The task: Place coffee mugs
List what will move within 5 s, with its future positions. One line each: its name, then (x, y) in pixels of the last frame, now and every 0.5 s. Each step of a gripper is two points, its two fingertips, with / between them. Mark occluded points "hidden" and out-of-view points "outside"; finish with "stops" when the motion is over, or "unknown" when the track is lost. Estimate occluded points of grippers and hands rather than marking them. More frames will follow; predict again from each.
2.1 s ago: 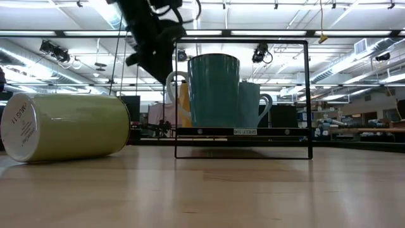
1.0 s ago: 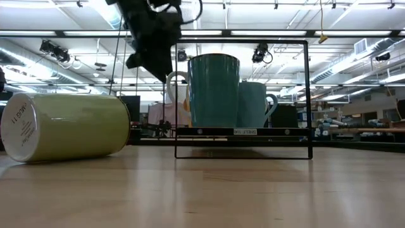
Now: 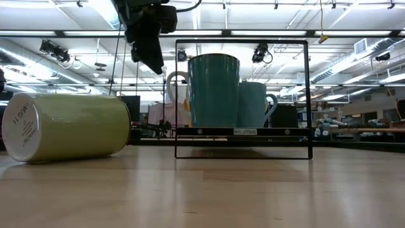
olive green mug with white handle: (68, 127) (68, 127) (67, 127) (67, 127) (66, 127) (64, 127) (51, 127) (33, 125) (18, 123) (13, 124) (19, 125)
robot's left gripper: (160, 72)/(161, 65) (143, 76)/(139, 66) (138, 67)/(129, 52) (129, 93)/(117, 80) (117, 108)/(105, 93) (106, 106)/(93, 89) (96, 103)/(79, 86) (84, 97)/(74, 87) (80, 93)/(74, 86) (74, 92)/(73, 91) (70, 93)/(70, 92)
robot's right gripper: outside outside/(261, 0) (269, 17)/(261, 22) stops

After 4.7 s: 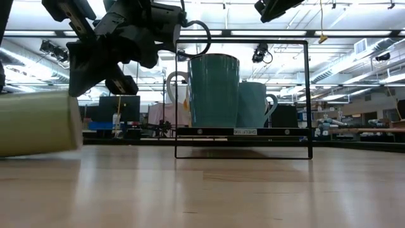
olive green mug with white handle: (14, 125) (23, 125) (28, 125) (28, 125) (28, 126) (26, 126) (21, 126) (19, 126) (16, 125) (22, 124) (45, 118)
robot's left gripper: (75, 94)/(74, 94) (73, 96)/(69, 92) (78, 102)/(61, 88) (79, 103)/(60, 89) (69, 101)/(45, 87) (65, 109)/(40, 97) (51, 106)/(24, 91) (42, 110)/(14, 95) (30, 120)/(7, 109) (26, 113)/(12, 106) (41, 101)/(33, 97)

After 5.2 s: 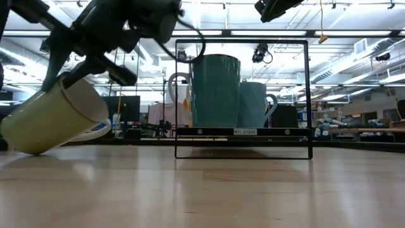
olive green mug with white handle: (56, 115) (83, 111) (92, 101) (146, 73) (191, 94) (225, 101) (228, 102) stops
robot's left gripper: (53, 95)/(47, 92) (72, 81)/(69, 79) (77, 65)/(73, 63) (117, 37)/(111, 35) (143, 54)/(134, 54) (181, 67)/(168, 71) (194, 65)/(174, 71) (187, 34)/(171, 36) (138, 11)/(132, 8) (114, 12)/(108, 9) (115, 12)/(108, 9)
robot's right gripper: (267, 19)/(260, 24) (267, 19)/(260, 24) (267, 19)/(260, 24) (264, 17)/(257, 22) (260, 10)/(253, 16) (258, 3)/(251, 10) (258, 2)/(251, 8) outside outside outside/(238, 2) (248, 37)/(252, 51)

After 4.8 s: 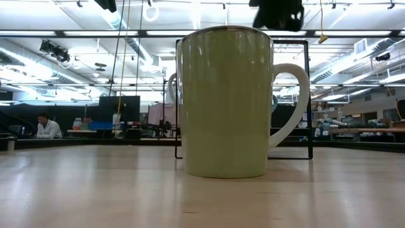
olive green mug with white handle: (230, 102) (230, 102) (230, 102) (231, 102) (231, 101) (237, 90) (264, 35) (289, 0) (290, 7) (288, 44) (283, 66)
robot's right gripper: (248, 18)/(251, 34) (241, 43)/(247, 55) (248, 37)/(257, 51) (244, 53)/(255, 65) (245, 76)/(256, 86) (248, 80)/(249, 82) (259, 40)/(259, 41) outside (295, 3)/(295, 3) (296, 45)/(296, 46) (289, 62)/(289, 62)

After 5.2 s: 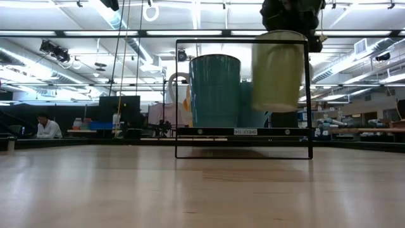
olive green mug with white handle: (280, 72) (274, 84) (272, 88) (271, 90) stops
robot's left gripper: (117, 11)/(111, 7) (117, 11)/(111, 7) (117, 10)/(111, 7) (117, 10)/(111, 7) (118, 10)/(112, 7) (123, 7)/(117, 3) (123, 7)/(117, 3) (123, 6)/(118, 3) (124, 6)/(118, 2) (129, 3)/outside (129, 3)/outside
robot's right gripper: (280, 66)/(280, 66) (275, 76)/(276, 77) (272, 78)/(273, 80) (267, 75)/(269, 78) (266, 71)/(270, 77) (282, 20)/(282, 28) (309, 8)/(308, 16) (317, 29)/(315, 36) (332, 15)/(328, 23) (316, 31)/(312, 38) (308, 49)/(305, 54)

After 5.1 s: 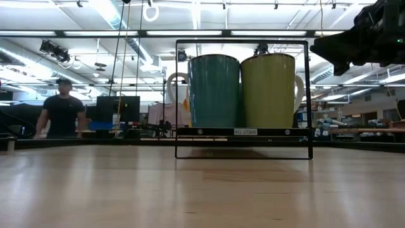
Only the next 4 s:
robot's left gripper: (129, 3)/outside (128, 3)/outside outside outside outside outside outside outside (95, 6)/outside

